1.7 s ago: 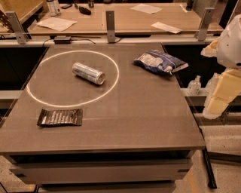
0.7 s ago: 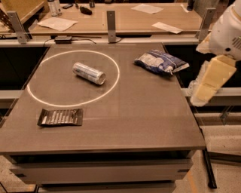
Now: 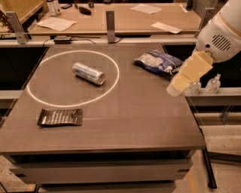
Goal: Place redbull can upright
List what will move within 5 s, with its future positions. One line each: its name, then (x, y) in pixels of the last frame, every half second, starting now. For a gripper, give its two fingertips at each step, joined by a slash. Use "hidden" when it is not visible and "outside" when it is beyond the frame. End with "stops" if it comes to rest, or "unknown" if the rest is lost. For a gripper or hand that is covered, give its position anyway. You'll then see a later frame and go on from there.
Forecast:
robot gripper with yellow fingers: (172, 92)/(194, 52) (163, 90)/(188, 49) (154, 87)/(182, 47) (138, 85)/(165, 48) (122, 87)/(161, 57) (110, 84)/(147, 54) (101, 80)/(136, 50) (93, 77)/(126, 48) (84, 76)/(117, 49) (81, 78)/(112, 52) (76, 81)/(106, 55)

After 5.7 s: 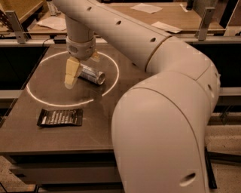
silver redbull can: (88, 74) (88, 74) (88, 74) (89, 73) (89, 73) (91, 70) (91, 69) (92, 63) (95, 55) (87, 58) (86, 59)
robot gripper with yellow fingers: (69, 87)/(97, 60) (68, 88)/(96, 63) (74, 87)/(102, 65) (79, 86)/(106, 66) (85, 83)/(105, 67) (90, 79)/(101, 67) (91, 78)/(100, 67) (92, 73)/(100, 62) (93, 68)/(97, 55) (85, 71)/(90, 58) (83, 72)/(88, 60)

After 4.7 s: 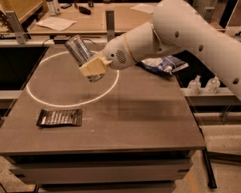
silver redbull can: (84, 59) (86, 59) (85, 61) (88, 64) (90, 69) (92, 76) (94, 83) (94, 83) (93, 83) (92, 86) (92, 87)
robot gripper with yellow fingers: (82, 72)/(87, 59) (83, 72)/(89, 60) (81, 75)/(87, 63) (84, 77)/(89, 65) (86, 81)/(92, 69) (88, 87)/(94, 75) (89, 93)/(95, 81) (89, 94)/(95, 82) (88, 94)/(94, 81) (88, 101)/(97, 79) (96, 110)/(103, 70)

